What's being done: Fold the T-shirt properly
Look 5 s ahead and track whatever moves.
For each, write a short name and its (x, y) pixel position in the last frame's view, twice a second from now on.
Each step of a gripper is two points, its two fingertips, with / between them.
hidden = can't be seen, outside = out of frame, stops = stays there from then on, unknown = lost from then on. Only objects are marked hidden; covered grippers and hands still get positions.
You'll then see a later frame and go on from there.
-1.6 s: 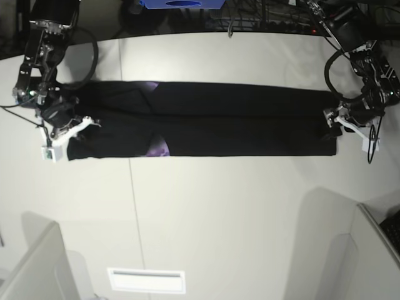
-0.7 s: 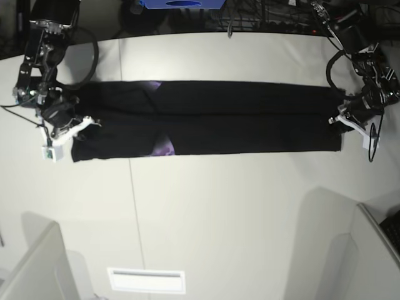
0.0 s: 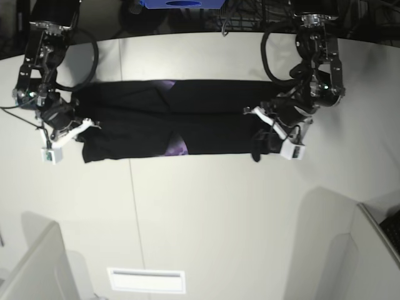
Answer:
black T-shirt with colourful print: (188, 118) (182, 118) (177, 118) (174, 118) stops
robot's left gripper: (258, 140)/(255, 140) (217, 142)/(215, 142) (205, 137)/(203, 137) (200, 144)/(197, 143) (198, 144)/(196, 143) (197, 146)/(172, 142) (273, 146)/(272, 146) (361, 122)/(361, 122) (358, 117)/(358, 117) (348, 116)/(348, 116) (326, 116)/(326, 116)
robot's right gripper: (84, 144)/(84, 144) (83, 144)/(83, 144) (83, 144)/(83, 144) (83, 144)/(83, 144) (83, 144)/(83, 144) (83, 144)/(83, 144) (75, 154)/(67, 147) (77, 149)/(68, 136) (82, 139)/(73, 127) (93, 134)/(83, 123) (95, 136)/(84, 126)

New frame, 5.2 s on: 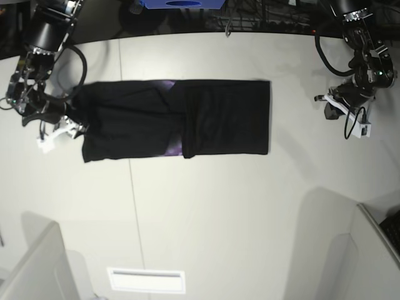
black T-shirt with colourful print: (173, 118) (173, 118) (174, 118) (172, 118) (169, 117) (170, 116) (177, 113) (162, 122) (153, 131) (160, 132) (168, 132)
robot's left gripper: (328, 120)/(328, 120) (320, 121)/(320, 121) (292, 123)/(292, 123) (259, 130)/(259, 130) (241, 129)/(241, 129) (243, 119)/(243, 119) (239, 116)/(239, 116) (214, 120)/(214, 120) (193, 138)/(193, 138) stops
robot's right gripper: (92, 136)/(80, 126) (99, 134)/(86, 124) (104, 133)/(92, 124) (100, 127)/(98, 125) (104, 142)/(102, 141) (114, 143)/(112, 142) (160, 129)/(157, 129) (138, 151)/(135, 151) (119, 160)/(117, 159) (158, 148)/(155, 147) (180, 145)/(177, 145)

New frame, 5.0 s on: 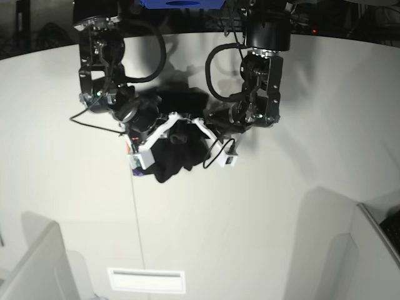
black T-shirt with colourful print: (168, 132) (169, 131) (171, 130) (173, 129) (175, 128) (176, 127) (176, 128) (181, 127) (197, 124) (199, 127) (192, 130)
robot's left gripper: (194, 137)/(194, 137) (202, 138)/(202, 138) (253, 125)/(253, 125) (312, 128)/(312, 129) (267, 113)/(266, 113) (242, 129)/(214, 126) (209, 131)/(185, 134) (203, 137)/(193, 140) (223, 150)/(219, 148) (210, 156)/(209, 151) (182, 151)/(183, 146)
robot's right gripper: (180, 145)/(177, 145) (183, 143)/(180, 142) (188, 143)/(182, 142) (236, 137)/(214, 142) (180, 170)/(174, 171) (120, 162)/(119, 162) (122, 161)/(121, 161) (111, 163)/(110, 163) (102, 154)/(101, 154) (90, 141)/(89, 141) (93, 134)/(92, 133)

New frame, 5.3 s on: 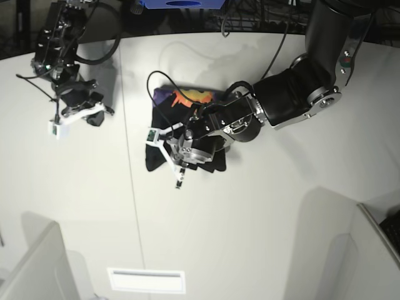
black T-shirt with colourful print: (188, 129) (191, 128) (192, 128) (195, 131) stops
robot's left gripper: (181, 149)/(182, 145) (184, 149)/(185, 144) (186, 149)/(187, 144) (187, 171)/(192, 146) (189, 207)/(186, 177) (231, 152)/(231, 152) (230, 44)/(230, 44) outside outside outside outside
robot's right gripper: (95, 128)/(95, 128) (96, 128)/(96, 128) (96, 128)/(96, 128) (96, 128)/(96, 128) (85, 124)/(85, 123) (75, 90)/(75, 90) (71, 27)/(71, 26) outside outside outside outside

